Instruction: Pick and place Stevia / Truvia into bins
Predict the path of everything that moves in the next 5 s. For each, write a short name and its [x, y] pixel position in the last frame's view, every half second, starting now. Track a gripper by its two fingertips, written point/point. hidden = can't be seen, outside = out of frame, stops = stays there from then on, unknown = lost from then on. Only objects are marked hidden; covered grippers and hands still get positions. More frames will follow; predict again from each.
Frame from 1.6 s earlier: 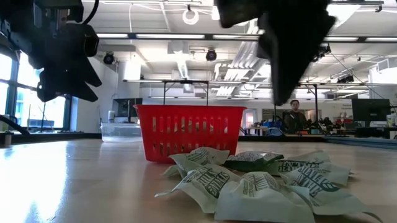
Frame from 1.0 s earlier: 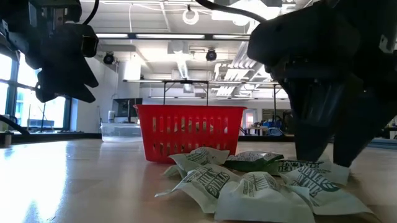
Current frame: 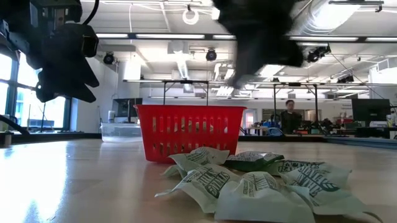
red plastic basket: [190, 133] [190, 133] [190, 133] [190, 133] [190, 133] [187, 133] [181, 133] [177, 133] stops
light green Stevia packet: [306, 170] [306, 170] [306, 170] [300, 170] [337, 167] hidden hidden hidden hidden hidden hidden
dark green and white Truvia packet: [252, 161] [252, 161] [252, 161] [249, 159] [249, 160] [250, 161] [250, 161] [250, 161] [250, 161] [250, 161] [272, 156]
robot's right gripper: [235, 86]/[237, 87] [175, 89]/[184, 100] [280, 90]/[281, 105] [303, 164]/[303, 162] [329, 191]/[329, 189] [267, 103]/[268, 104] [187, 101]/[189, 102] [187, 98]/[198, 104] [285, 104]/[279, 107] [257, 155]/[258, 153] [270, 181]/[270, 179]

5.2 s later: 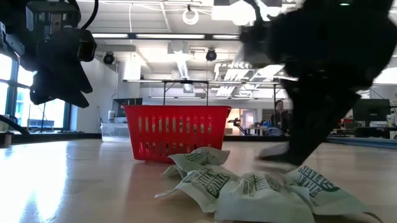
dark green and white Truvia packet: [282, 154] [182, 82] hidden hidden hidden hidden hidden hidden hidden hidden hidden
light green Stevia packet: [198, 159] [198, 159] [198, 159] [198, 159] [198, 159] [198, 159] [198, 159] [198, 159] [198, 159] [194, 158] [192, 134]
robot's left gripper: [88, 104]/[91, 89] [87, 105]/[90, 91] [87, 105]/[90, 91] [87, 105]/[91, 90] [87, 105]/[91, 90] [87, 105]/[91, 90] [104, 80]/[103, 60] [162, 90]/[181, 66] [184, 122]/[232, 97] [182, 155]/[200, 151] [192, 114]/[192, 114]
robot's right gripper: [292, 164]/[292, 163] [186, 86]/[187, 86] [187, 109]/[198, 113] [178, 91]/[188, 96] [298, 66]/[282, 78] [365, 149]/[287, 135] outside outside outside outside outside

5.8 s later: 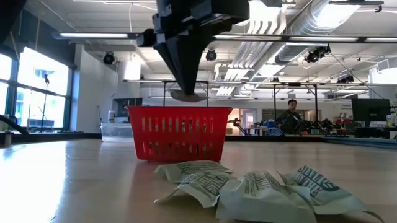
red plastic basket: [179, 133] [179, 133] [179, 133] [179, 133] [179, 133] [179, 133] [179, 133] [179, 133] [179, 133] [179, 133] [164, 132]
light green Stevia packet: [188, 96] [259, 33] hidden [192, 65] [184, 70] hidden hidden hidden hidden hidden hidden
light green Stevia packet: [323, 191] [323, 191] [323, 191] [323, 191] [323, 191] [323, 191] [323, 191] [323, 191] [322, 188] [316, 173] [245, 124]
light green Stevia packet: [202, 188] [202, 188] [202, 188] [202, 188] [202, 188] [202, 188] [202, 188] [202, 188] [201, 187] [198, 186] [192, 184]
light green Stevia packet: [263, 198] [263, 198] [263, 198] [263, 198] [263, 198] [263, 198] [263, 198] [263, 198] [262, 198] [257, 198] [248, 194]
robot's left gripper: [187, 94]/[188, 94] [258, 28]/[260, 27] outside [251, 10]/[251, 10] [182, 71]/[183, 70] [170, 79]/[182, 65] [85, 18]/outside [4, 11]/outside [25, 12]/outside [25, 17]/outside [71, 34]/[86, 17]
robot's right gripper: outside outside outside outside outside outside outside/[363, 119] [396, 111]/[287, 100] [328, 172]/[270, 156] [312, 194]/[298, 190] [257, 121]/[256, 121]

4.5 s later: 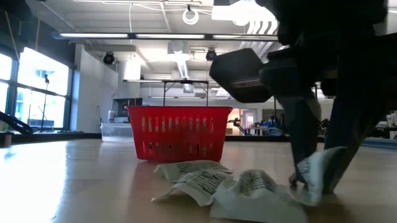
red plastic basket: [179, 133] [164, 132] [148, 132] [148, 132] [151, 132] [159, 132] [163, 132] stops
light green Stevia packet: [316, 173] [245, 124] [173, 74] hidden hidden hidden hidden hidden hidden hidden hidden
light green Stevia packet: [192, 170] [190, 168] [187, 167] [187, 167] [187, 167] [187, 167] [187, 167] [187, 167] [186, 167] [183, 168] [180, 169]
light green Stevia packet: [198, 186] [192, 184] [185, 181] stops
light green Stevia packet: [257, 198] [248, 194] [238, 190] stops
robot's left gripper: [25, 17]/outside [71, 34]/[86, 17] [90, 18]/outside [38, 61]/[55, 57] [45, 98]/[63, 95] [114, 124]/[129, 118] [112, 56]/[122, 33] [155, 88]/[183, 35] [201, 121]/[217, 113] [191, 138]/[207, 131] [178, 161]/[190, 158]
robot's right gripper: [312, 194]/[298, 190] [257, 121]/[256, 121] [190, 86]/[189, 85] [169, 111]/[170, 112] [182, 82]/[186, 83] [216, 71]/[218, 72] [306, 129]/[289, 128] [384, 132]/[339, 127] outside/[391, 110] outside outside/[391, 113]

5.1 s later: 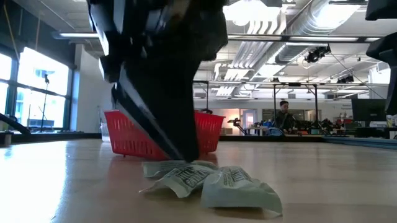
light green Stevia packet: [179, 169] [177, 165] [224, 46] hidden hidden hidden hidden hidden hidden hidden hidden
light green Stevia packet: [182, 180] [182, 180] [258, 185] [258, 185] [258, 185] [258, 185] [248, 182] [180, 126] [157, 147] stops
light green Stevia packet: [240, 190] [241, 190] [306, 209] [306, 209] [306, 209] [306, 209] [284, 205] [221, 177] stops
robot's left gripper: [181, 159]/[195, 157] [179, 167]/[185, 168] [239, 49]/[240, 48] [171, 107]/[173, 107] [161, 34]/[176, 23] [75, 17]/outside [60, 29]/[77, 14] [54, 30]/[70, 14] [52, 30]/[68, 15] [40, 89]/[57, 68] [87, 139]/[101, 129]
robot's right gripper: outside/[392, 114] outside/[394, 114] outside/[392, 114] outside/[377, 83] outside/[328, 70] [349, 120]/[259, 123] [291, 184]/[238, 166] [196, 116]/[195, 116] [186, 98]/[186, 98] [249, 119]/[238, 116] [344, 154]/[304, 131]

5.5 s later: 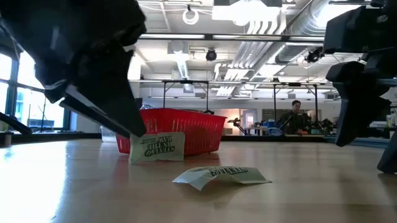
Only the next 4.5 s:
light green Stevia packet: [157, 147] [158, 147] [161, 136] [168, 109] hidden hidden hidden hidden hidden hidden
light green Stevia packet: [221, 177] [221, 177] [221, 177] [221, 177] [221, 177] [221, 177] [221, 177] [226, 107] [184, 86] hidden
robot's left gripper: [129, 134]/[141, 132] [143, 160]/[157, 160] [133, 147]/[134, 146] [158, 83]/[158, 82] [131, 75]/[151, 68] outside/[4, 1] outside outside outside/[7, 15] outside
robot's right gripper: [386, 173]/[341, 147] [373, 169]/[334, 144] [371, 169]/[333, 143] [369, 170]/[327, 144] [361, 170]/[302, 141] [298, 142]/[222, 128] [254, 208]/[209, 187] [230, 122]/[228, 122] [181, 93]/[181, 94] [211, 43]/[211, 60]

